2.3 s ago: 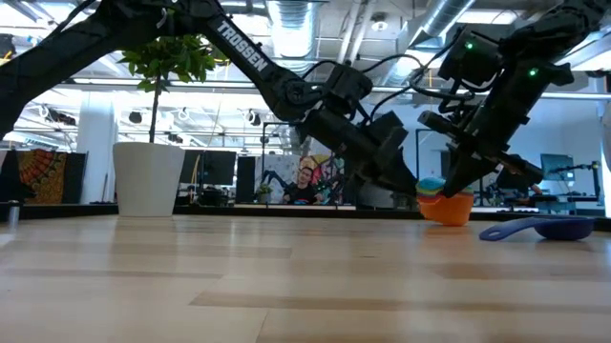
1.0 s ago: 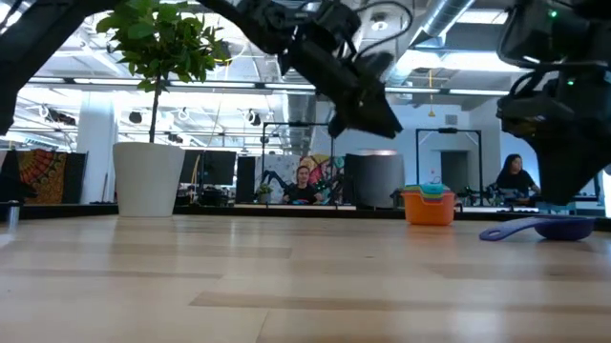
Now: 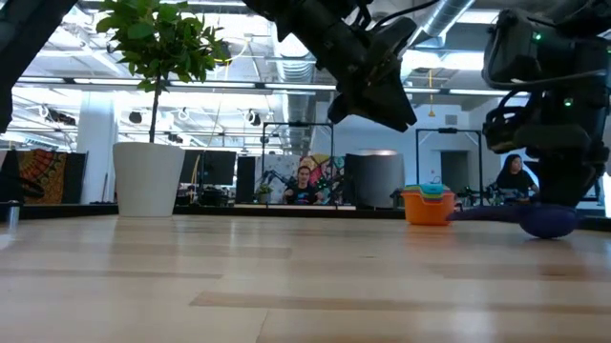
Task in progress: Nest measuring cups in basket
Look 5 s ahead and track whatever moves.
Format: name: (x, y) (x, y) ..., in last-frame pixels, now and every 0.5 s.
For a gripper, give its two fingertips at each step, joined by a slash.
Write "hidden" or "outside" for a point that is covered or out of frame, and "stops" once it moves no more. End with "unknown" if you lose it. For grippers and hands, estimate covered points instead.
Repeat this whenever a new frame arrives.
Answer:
purple measuring cup: (527, 219) (524, 212) (516, 218) (507, 228) (496, 213) (477, 168) (459, 125) (454, 123) (451, 123) (447, 116) (433, 149)
robot's left gripper: (408, 128)/(415, 122) (408, 128)/(415, 123) (409, 128)/(415, 122) (402, 135)/(409, 129) (399, 137)/(405, 132) (408, 124)/(412, 109) (414, 116)/(418, 99) (414, 124)/(419, 109) (417, 116)/(417, 115) (435, 104)/(435, 104) (422, 131)/(422, 131)
robot's right gripper: (554, 226)/(556, 226) (551, 231)/(554, 231) (544, 226)/(548, 228) (526, 217)/(530, 220) (527, 218)/(527, 218) (497, 137)/(497, 138) (484, 109)/(484, 111) (478, 105)/(478, 106) (475, 103)/(475, 104) (465, 83)/(468, 89) (473, 64)/(479, 72)

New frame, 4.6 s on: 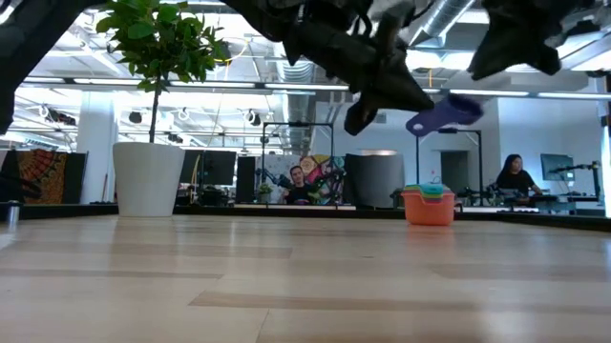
purple measuring cup: (446, 114) (429, 159) (425, 166) (428, 181) (431, 188) stops
robot's left gripper: (432, 107)/(432, 107) (423, 148)/(423, 148) (419, 156)/(419, 156) (416, 170)/(419, 166) (422, 165)/(431, 152) (420, 153)/(431, 131) (405, 118)/(418, 99) (387, 151)/(404, 133) (349, 146)/(365, 126) (355, 179)/(370, 157) (400, 204)/(416, 164)
robot's right gripper: (470, 75)/(475, 83) (472, 68)/(479, 75) (477, 74)/(484, 81) (477, 74)/(485, 81) (484, 93)/(493, 100) (481, 92)/(493, 102) (471, 102)/(492, 126) (492, 92)/(507, 123) (502, 97)/(517, 131) (461, 94)/(479, 122) (453, 89)/(469, 115)

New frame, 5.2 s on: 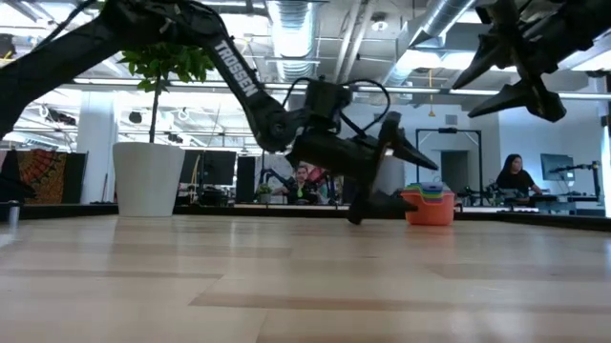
purple measuring cup: (431, 188) (431, 188) (431, 188) (430, 188) (429, 189) (427, 190) (426, 189) (438, 173) (464, 127) (516, 63) (568, 10)
stack of colorful measuring cups: (428, 206) (428, 206) (428, 206) (427, 206) (422, 204) (417, 203) (414, 201) (432, 190) (465, 151) (523, 98) (579, 57)
robot's left gripper: (417, 207)/(434, 168) (424, 211)/(445, 174) (422, 214)/(448, 178) (432, 207)/(459, 172) (435, 204)/(451, 184) (435, 199)/(443, 189) (429, 198)/(436, 189) (440, 182)/(444, 174) (452, 142)/(453, 131) (480, 50)/(475, 34) (590, 18)/outside
robot's right gripper: (454, 89)/(471, 116) (454, 87)/(471, 115) (453, 85)/(470, 113) (451, 83)/(468, 111) (449, 79)/(465, 107) (447, 76)/(463, 105) (446, 79)/(462, 106) (448, 78)/(462, 103) (455, 62)/(466, 88) (468, 38)/(475, 63) (474, 21)/(478, 47)

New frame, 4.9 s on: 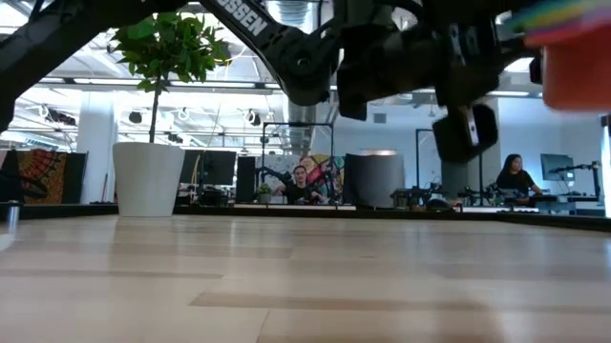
robot's left gripper: outside outside outside outside outside outside outside outside outside (550, 193)/outside (552, 211)/outside
robot's right gripper: (473, 27)/(477, 53) (479, 10)/(481, 38) outside/(479, 25) outside/(486, 17) outside/(486, 17) outside/(484, 18) outside/(483, 20) outside/(483, 20) outside/(482, 21) stops

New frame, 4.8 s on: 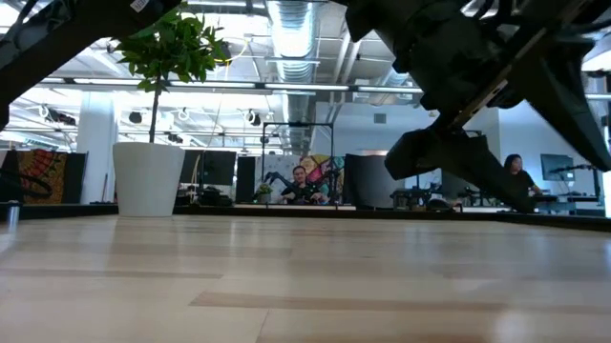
robot's left gripper: (539, 207)/outside (576, 204)/outside outside (541, 80)/outside outside outside (383, 40)/(383, 40) (308, 24)/(308, 24) (222, 27)/(222, 27) (179, 63)/(179, 63) (144, 62)/(144, 62)
robot's right gripper: outside/(481, 23) outside/(479, 21) outside/(475, 15) outside/(468, 1) outside outside (459, 72)/(459, 76) (390, 22)/(390, 22) (419, 3)/(419, 4) (462, 23)/(462, 24) outside

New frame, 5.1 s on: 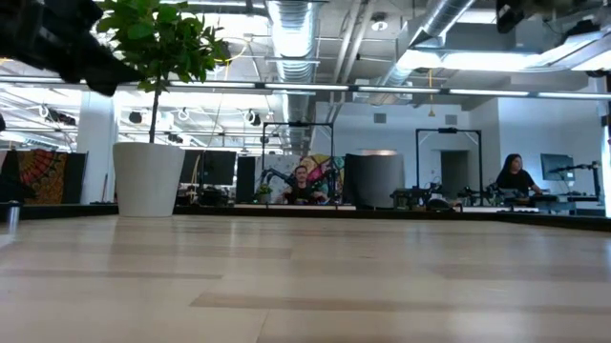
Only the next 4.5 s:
robot's left gripper: (146, 65)/(146, 65) (159, 71)/(159, 71) (166, 76)/(166, 76) (169, 77)/(169, 77) (166, 76)/(166, 76) (168, 85)/(168, 85) (167, 82)/(167, 82) (165, 81)/(165, 81) (163, 83)/(163, 83) (169, 108)/(169, 108)
robot's right gripper: outside (448, 8)/(448, 8) (478, 22)/(478, 22) (477, 42)/(477, 42) (486, 63)/(486, 63) (482, 67)/(482, 67) (483, 83)/(483, 83) (486, 84)/(486, 84) (491, 87)/(490, 88) (493, 86)/(489, 89)

